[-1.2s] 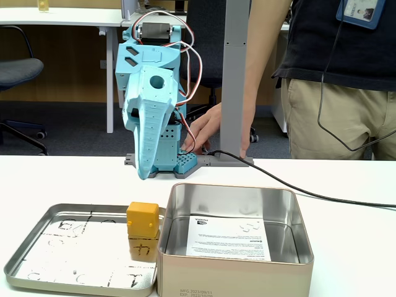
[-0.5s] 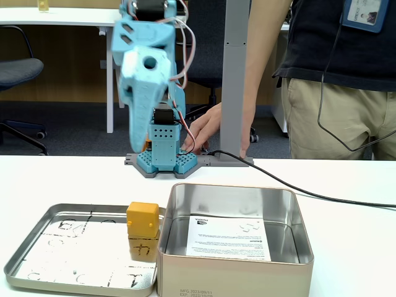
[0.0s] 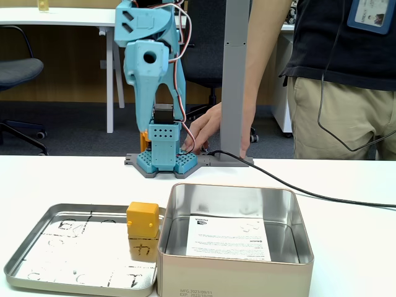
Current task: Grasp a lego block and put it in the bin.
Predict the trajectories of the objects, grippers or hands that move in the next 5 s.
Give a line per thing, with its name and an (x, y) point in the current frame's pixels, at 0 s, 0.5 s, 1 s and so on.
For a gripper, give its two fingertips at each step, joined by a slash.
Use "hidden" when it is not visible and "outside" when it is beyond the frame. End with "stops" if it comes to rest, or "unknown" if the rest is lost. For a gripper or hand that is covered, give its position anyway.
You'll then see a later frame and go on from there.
yellow lego block: (143, 220) (143, 220) (143, 220) (143, 220) (143, 220) (143, 220) (143, 220) (142, 216) (144, 193) (177, 159) (246, 177)
gripper: (145, 132)/(146, 132) (158, 151)/(158, 151) (158, 175)/(159, 173) (150, 217)/(154, 207) (137, 237)/(143, 225) (143, 243)/(147, 230) (144, 247)/(147, 235) (144, 245)/(145, 241) (138, 217)/(140, 215) (184, 173)/(183, 173) (265, 195)/(261, 195)

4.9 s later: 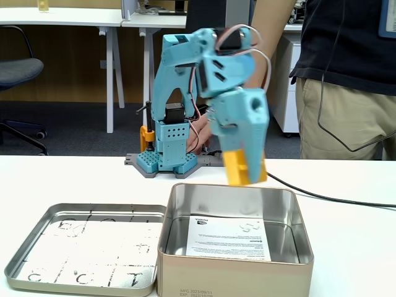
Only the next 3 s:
yellow lego block: (245, 166) (252, 222) (238, 223) (225, 224) (222, 228) (221, 234) (220, 239)
gripper: (258, 186)/(254, 186) (266, 244)/(261, 241) (251, 256)/(247, 253) (233, 250)/(230, 246) (235, 247)/(227, 240) (204, 209)/(201, 206) (155, 176)/(155, 177)

